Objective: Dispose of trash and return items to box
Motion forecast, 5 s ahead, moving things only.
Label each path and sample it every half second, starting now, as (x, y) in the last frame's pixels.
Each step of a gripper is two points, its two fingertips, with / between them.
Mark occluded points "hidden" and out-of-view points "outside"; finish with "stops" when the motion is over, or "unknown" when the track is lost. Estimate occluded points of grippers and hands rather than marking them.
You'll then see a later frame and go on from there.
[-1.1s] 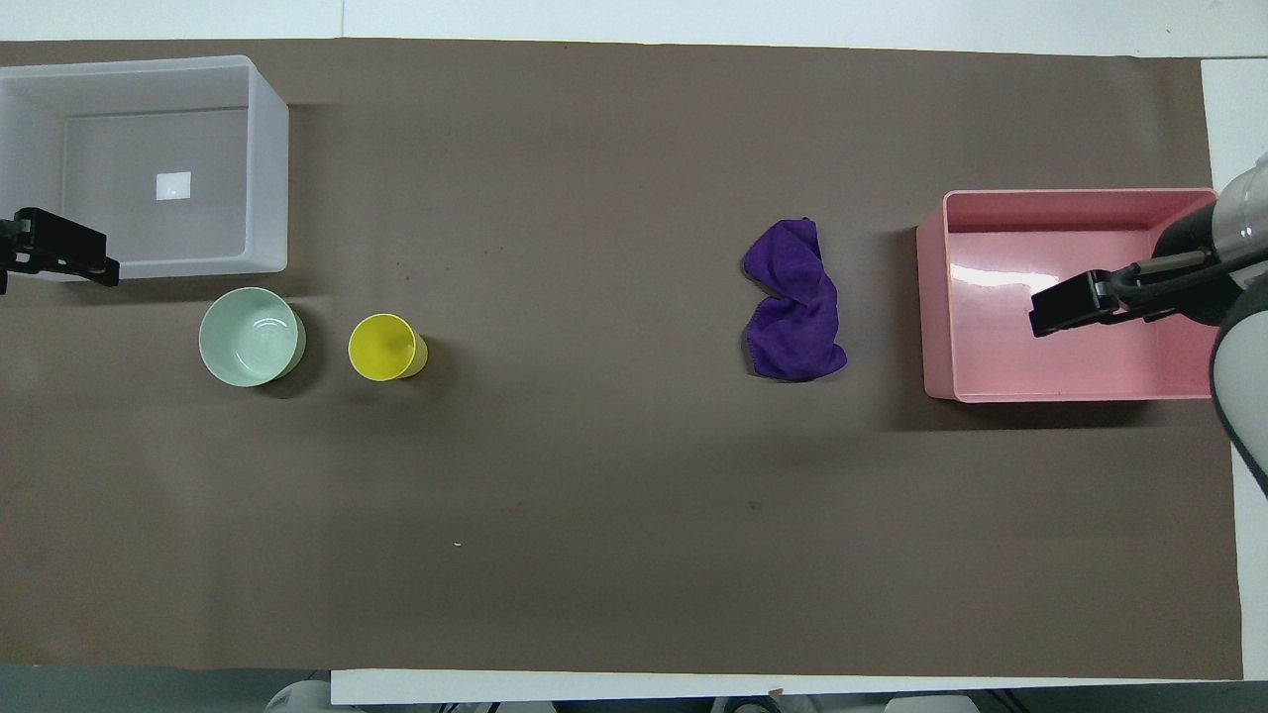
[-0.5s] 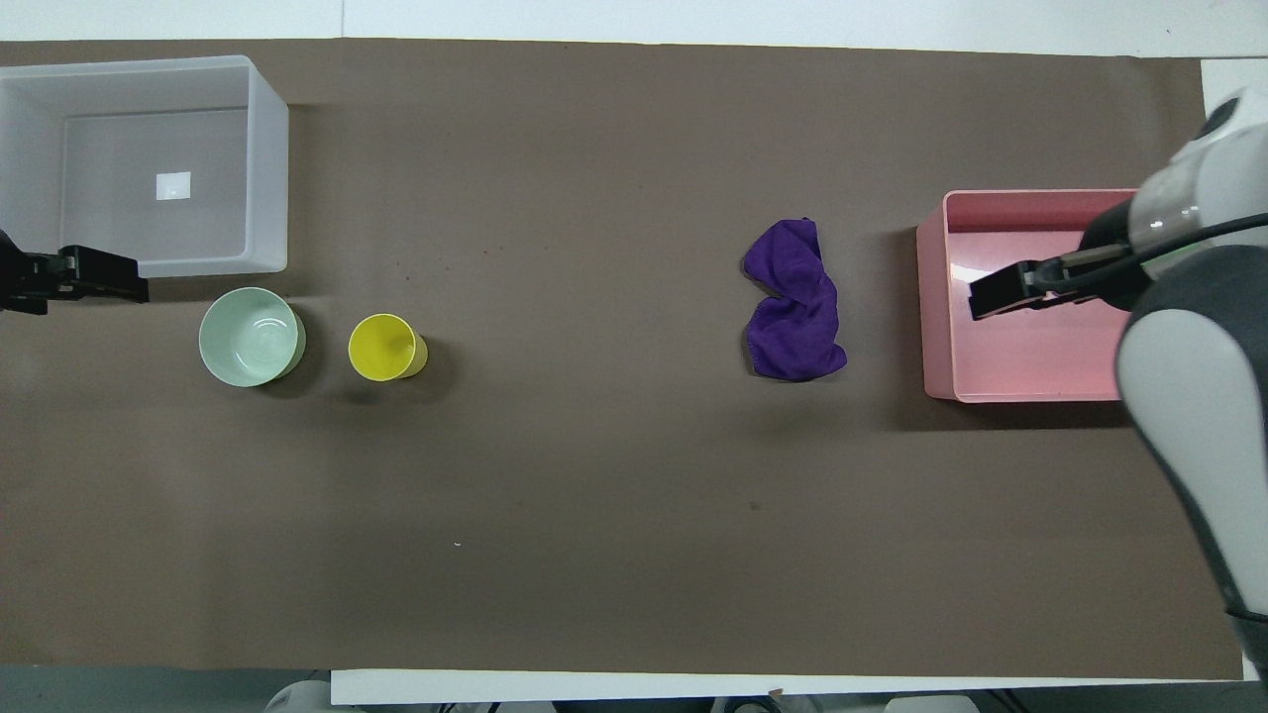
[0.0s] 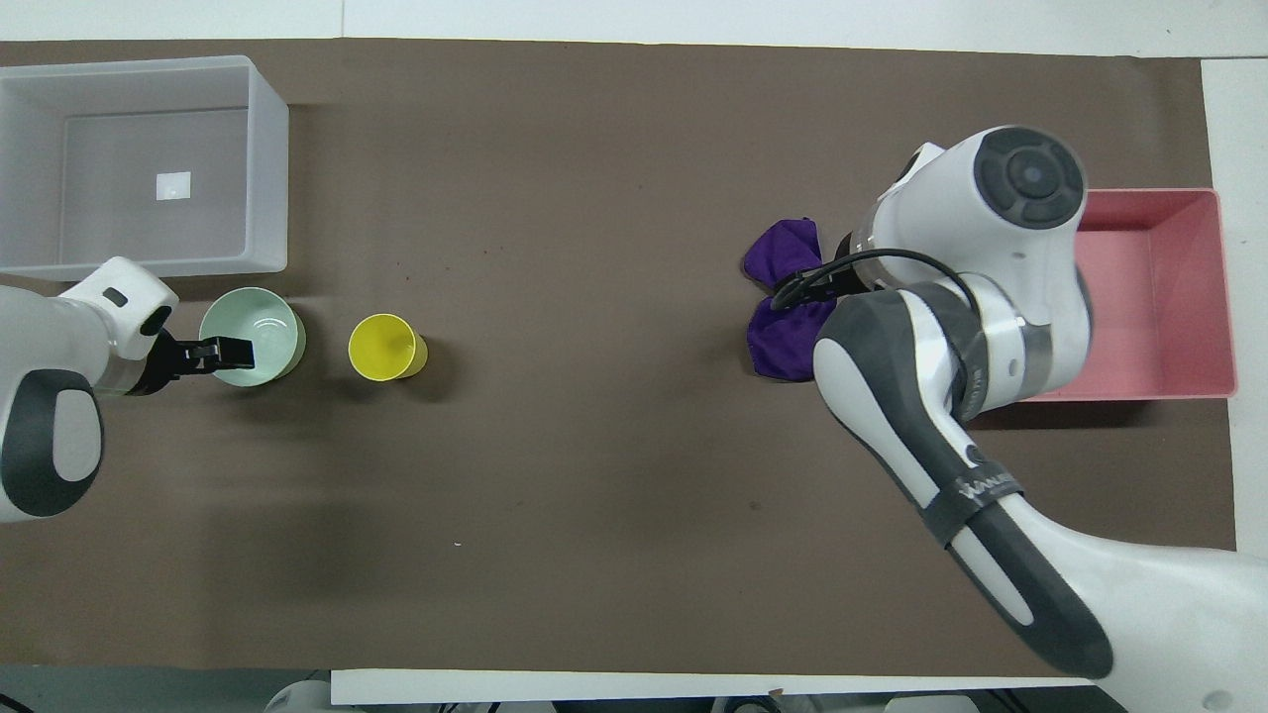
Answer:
pale green bowl: (252, 337) (261, 345) (228, 311) (163, 247) (162, 175) (187, 158) (193, 166) stops
yellow cup: (386, 347) (386, 347) (386, 347) (386, 347) (386, 347) (386, 347) (386, 347) (386, 347) (386, 347) (386, 348) (375, 312)
purple cloth: (795, 301) (795, 300) (849, 292) (939, 280) (1051, 294) (1033, 308) (993, 317) stops
robot's left gripper: (245, 357)/(174, 368) (248, 365)/(230, 368) (230, 349)/(226, 350) (119, 273)/(116, 274) (113, 174)/(110, 175) (155, 175)/(146, 177) (144, 145)/(76, 163) (262, 247)/(176, 263) (368, 351)/(291, 366) (359, 352)/(330, 359) (346, 340)/(344, 340)
robot's right gripper: (863, 283)/(791, 300) (824, 310)/(783, 320) (820, 299)/(817, 300) (931, 278)/(927, 279) (1108, 295)/(1104, 296) (1035, 315)/(1032, 315) (1008, 313)/(985, 317) (1029, 279)/(954, 294) (1089, 285)/(1002, 301) (1151, 304)/(1054, 322) (1152, 307)/(1054, 327)

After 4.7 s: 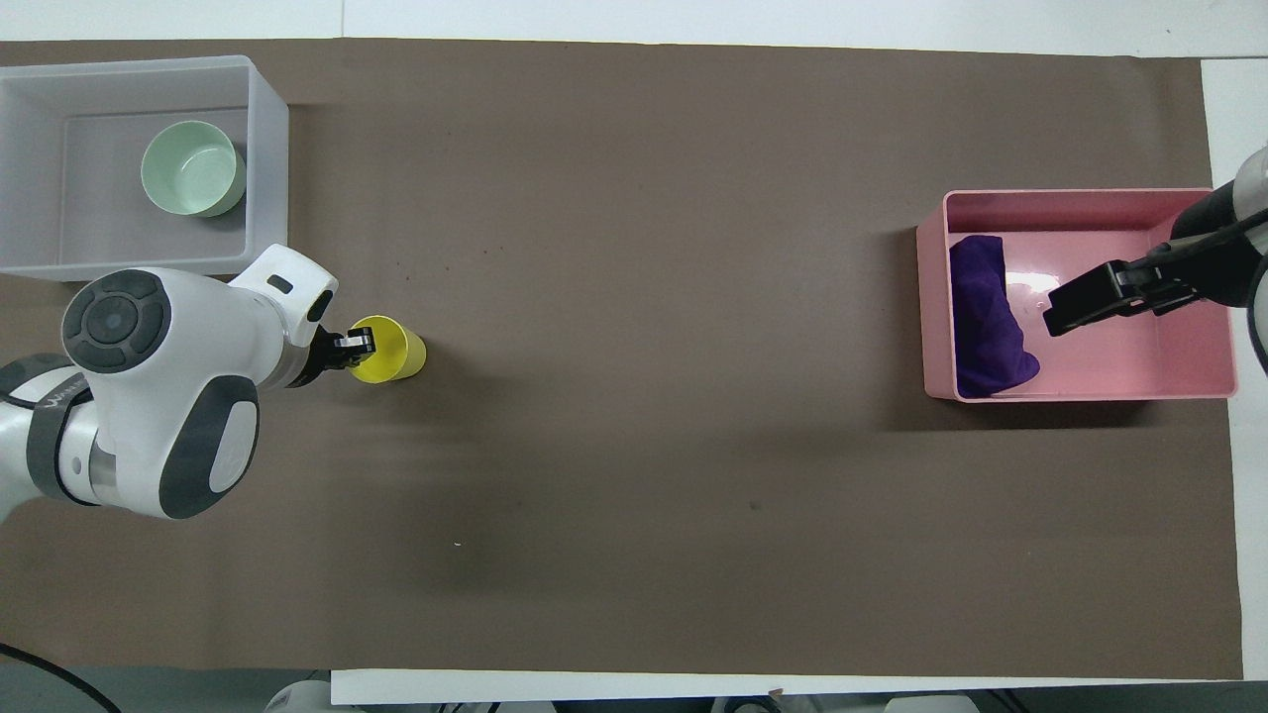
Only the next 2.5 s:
yellow cup: (386, 349) (370, 295) (195, 168) (149, 153) (170, 174) (176, 176)
robot's left gripper: (351, 355)/(341, 357) (338, 308)/(336, 309) (136, 174)/(134, 176) (104, 168)/(102, 170) (146, 171)/(123, 186) (151, 192)/(68, 226)

